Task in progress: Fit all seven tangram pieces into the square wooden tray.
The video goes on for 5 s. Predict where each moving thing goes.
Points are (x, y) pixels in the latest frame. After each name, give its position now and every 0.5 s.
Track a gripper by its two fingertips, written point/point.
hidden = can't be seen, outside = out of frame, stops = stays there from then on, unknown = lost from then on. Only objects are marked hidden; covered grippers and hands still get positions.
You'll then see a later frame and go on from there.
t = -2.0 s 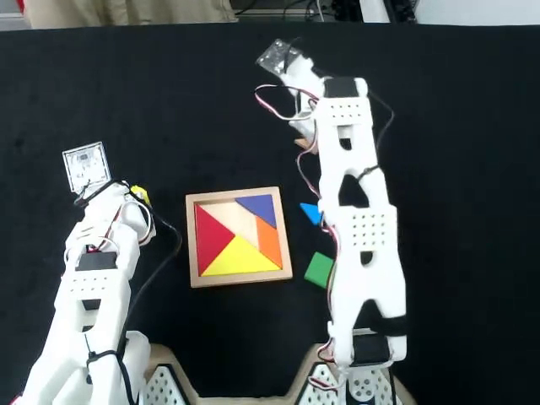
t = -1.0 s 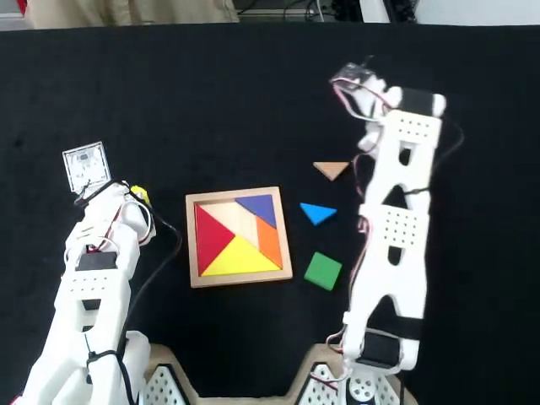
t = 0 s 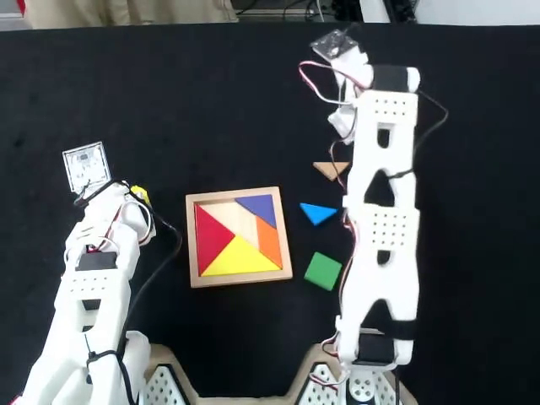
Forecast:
small tan triangle: (331, 169) (331, 169) (331, 169) (331, 169) (331, 175) (332, 191) (333, 195) stops
right gripper: (351, 142)/(359, 138) (354, 154)/(362, 149) (359, 164)/(367, 159) (350, 168)/(358, 163) (345, 176)/(352, 171) (344, 190)/(352, 184) (336, 195)/(346, 187) (328, 200)/(341, 191) (321, 203)/(338, 191) (324, 202)/(340, 191) (327, 203)/(339, 192)

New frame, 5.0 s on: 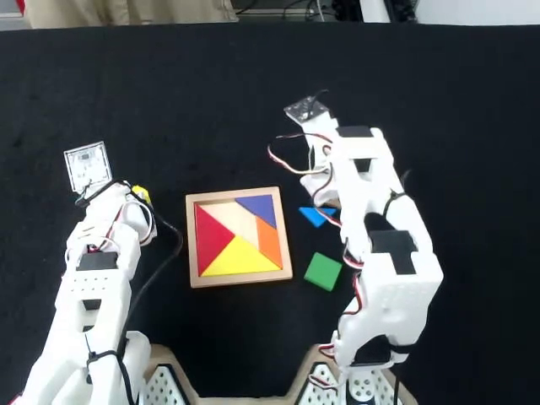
small tan triangle: (332, 199) (333, 195) hidden (252, 237) stops
right gripper: (327, 203)/(339, 192) (303, 210)/(317, 201) (253, 232)/(269, 227) (244, 237)/(260, 235) (243, 237)/(260, 234) (241, 235)/(261, 231) (239, 224)/(261, 219) (250, 217)/(271, 211) (260, 210)/(282, 204) (317, 256)/(339, 240) (315, 280)/(335, 260)

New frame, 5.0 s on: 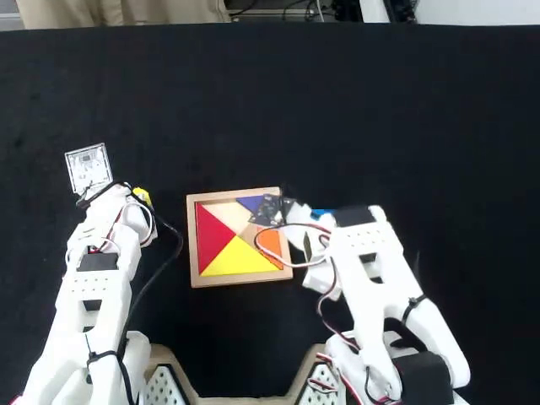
left gripper: (143, 195)/(133, 198) (143, 195)/(133, 198) (143, 195)/(133, 198) (143, 195)/(133, 198) (144, 195)/(134, 198) (146, 195)/(136, 198) (146, 195)/(136, 198) (146, 195)/(136, 198) (146, 195)/(136, 198) (146, 195)/(136, 198) (165, 191)/(143, 198)
right gripper: (315, 280)/(335, 260) (314, 280)/(333, 262) (313, 274)/(331, 257) (302, 247)/(322, 231) (264, 218)/(283, 202) (232, 223)/(252, 207) (228, 226)/(249, 210) (221, 219)/(244, 201) (227, 208)/(251, 189) (244, 199)/(268, 181) (309, 211)/(334, 201)

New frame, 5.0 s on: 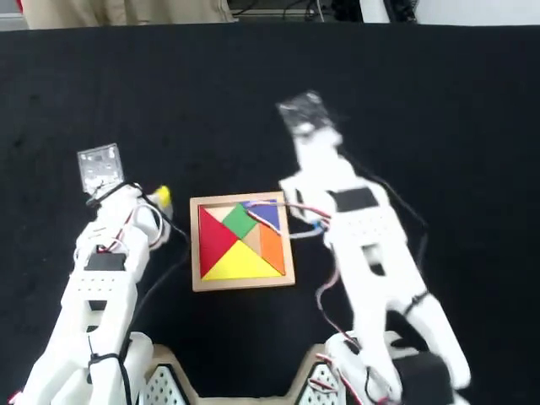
small blue triangle: (317, 217) (317, 217) (317, 217) (317, 217) hidden hidden hidden hidden hidden (260, 12) hidden
left gripper: (165, 191)/(143, 198) (211, 210)/(193, 201) (271, 226)/(260, 206) (312, 235)/(310, 208) (322, 240)/(319, 208) (319, 236)/(316, 208) (316, 238)/(316, 208) (318, 233)/(317, 209) (321, 224)/(318, 210) (318, 220)/(317, 211) (322, 217)/(321, 210)
right gripper: (309, 211)/(334, 201) (368, 211)/(392, 214) (408, 215)/(428, 229) (421, 221)/(437, 238) (421, 223)/(437, 240) (425, 215)/(441, 232) (419, 211)/(436, 227) stops

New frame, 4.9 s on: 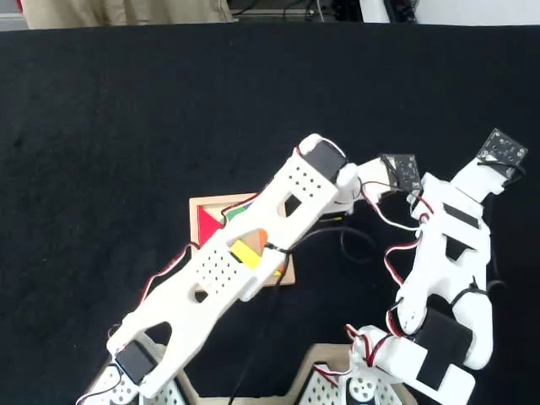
left gripper: (322, 217)/(321, 210) (322, 217)/(321, 210) (322, 217)/(321, 210) (322, 216)/(321, 209) (328, 204)/(327, 197) (341, 171)/(338, 164) (298, 144)/(291, 139) (214, 129)/(205, 125) (121, 127)/(110, 125) (110, 166)/(102, 166) (111, 187)/(105, 187)
right gripper: (418, 210)/(435, 226) (418, 210)/(435, 226) (418, 210)/(435, 226) (418, 210)/(435, 226) (418, 210)/(435, 226) (418, 210)/(435, 226) (416, 209)/(433, 224) (414, 208)/(430, 221) (405, 194)/(420, 202) (369, 184)/(381, 185) (352, 186)/(360, 185)

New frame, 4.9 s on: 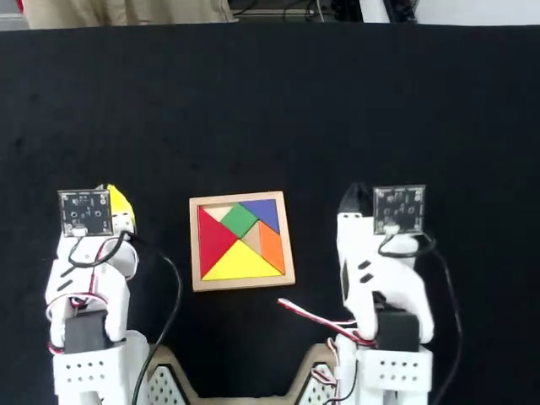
left gripper: (109, 184)/(103, 185) (117, 197)/(111, 197) (121, 244)/(116, 244) (123, 263)/(117, 263) stops
right gripper: (353, 185)/(361, 184) (348, 192)/(355, 191) (350, 244)/(358, 243) (350, 267)/(358, 267) stops

